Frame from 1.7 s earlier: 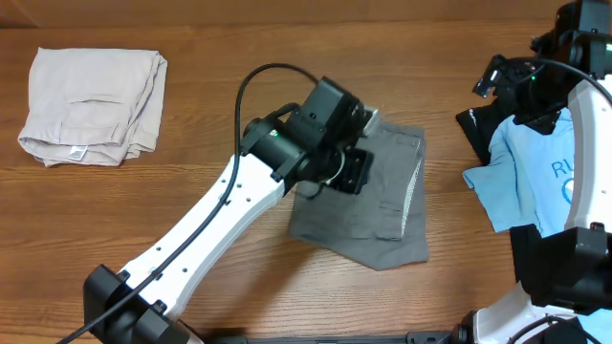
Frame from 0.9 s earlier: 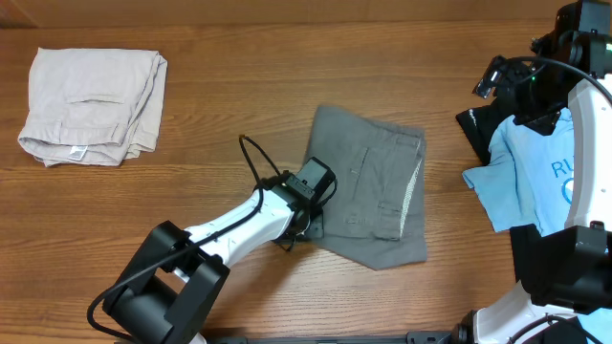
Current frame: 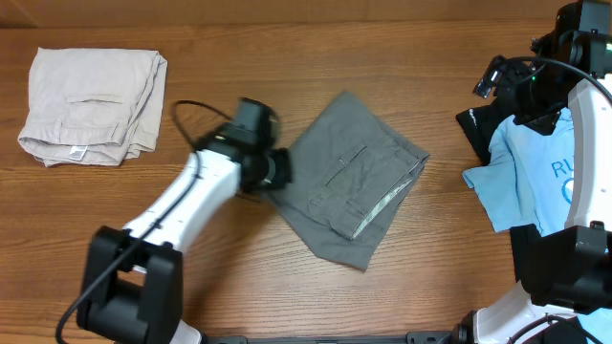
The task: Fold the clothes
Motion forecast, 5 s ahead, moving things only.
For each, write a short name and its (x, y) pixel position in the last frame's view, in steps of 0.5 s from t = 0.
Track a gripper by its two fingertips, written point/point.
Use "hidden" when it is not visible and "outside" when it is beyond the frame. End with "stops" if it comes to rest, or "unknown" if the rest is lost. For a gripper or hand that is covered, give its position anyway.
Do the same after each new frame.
folded gray shorts: (345, 179) (345, 179) (331, 163) (307, 132) (305, 121) stops
robot's left gripper: (284, 178)/(284, 178) (375, 225)/(375, 225) (351, 239)/(351, 239) (230, 170)/(237, 168) (230, 124)/(275, 126) (234, 112)/(277, 116) (226, 126)/(267, 131) (225, 124)/(266, 129) (229, 127)/(270, 131) (227, 118)/(269, 121) (228, 126)/(268, 128)

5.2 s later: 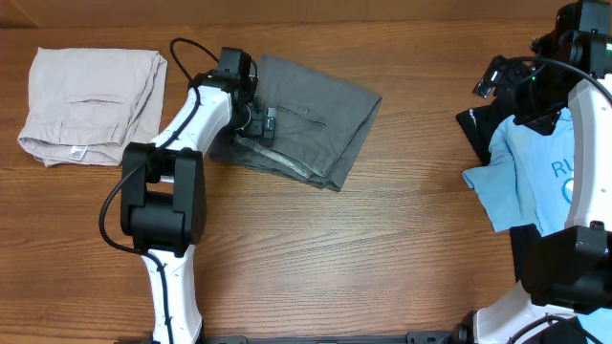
folded gray shorts: (301, 122) (301, 122) (241, 96) (182, 69) (135, 78) (101, 88) (84, 97) (78, 109) stops
robot's left gripper: (230, 129)/(270, 132) (258, 133)/(260, 133) (237, 117)/(239, 117) (155, 64)/(159, 64) (110, 70)/(114, 70) (52, 85)/(56, 84) (37, 99)/(53, 94) (67, 109)/(79, 101) (125, 143)/(125, 143) (147, 62)/(162, 54) (175, 68)/(222, 52)

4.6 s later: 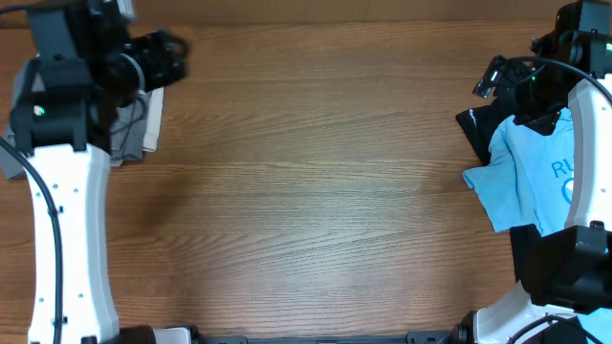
robot's left gripper: (155, 60)/(193, 45) (175, 68)/(222, 52) stops
robot's right gripper: (474, 93)/(517, 118) (474, 93)/(517, 118) (474, 93)/(517, 118) (484, 81)/(532, 107) (540, 227)/(610, 217) outside/(599, 324) (484, 257)/(542, 236) (461, 208)/(516, 187) (437, 195)/(485, 179) (425, 196)/(470, 185) (416, 203)/(463, 191)

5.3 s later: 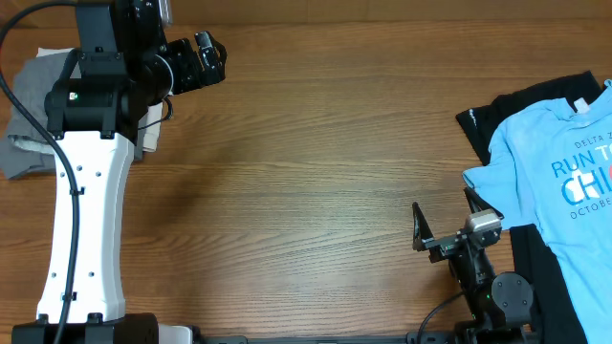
robot's left gripper: (174, 68)/(221, 52) (174, 68)/(221, 52) (174, 68)/(221, 52) (160, 68)/(212, 54) (60, 184)/(145, 201) (97, 299)/(171, 319) (149, 252)/(206, 259) (150, 193)/(203, 195) (161, 206)/(207, 198) (162, 203)/(213, 202) (162, 203)/(214, 202)

